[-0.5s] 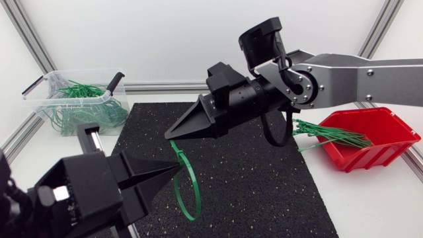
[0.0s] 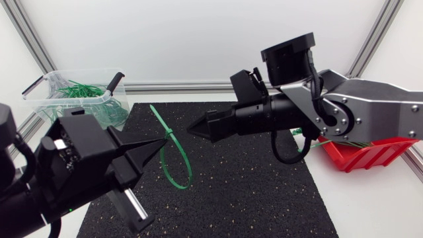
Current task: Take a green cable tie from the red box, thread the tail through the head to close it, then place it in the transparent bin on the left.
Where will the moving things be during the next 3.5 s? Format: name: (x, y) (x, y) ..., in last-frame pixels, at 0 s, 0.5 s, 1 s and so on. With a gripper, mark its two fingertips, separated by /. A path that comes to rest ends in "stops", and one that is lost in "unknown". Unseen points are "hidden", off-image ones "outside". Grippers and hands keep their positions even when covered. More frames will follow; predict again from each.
looped green cable tie: (173, 152) (130, 115) (86, 78) (75, 92) stops
robot's left gripper: (167, 142)/(167, 142) (103, 86)/(103, 86) (41, 43)/(41, 43) (55, 76)/(77, 75) (36, 78)/(72, 77) (31, 112)/(70, 111) (26, 131)/(68, 130) (45, 148)/(84, 148)
robot's right gripper: (183, 129)/(202, 125) (213, 107)/(241, 95) (223, 110)/(253, 96) (236, 111)/(267, 96) (281, 107)/(315, 96) (322, 110)/(362, 103) (329, 131)/(369, 126) (329, 145)/(367, 143)

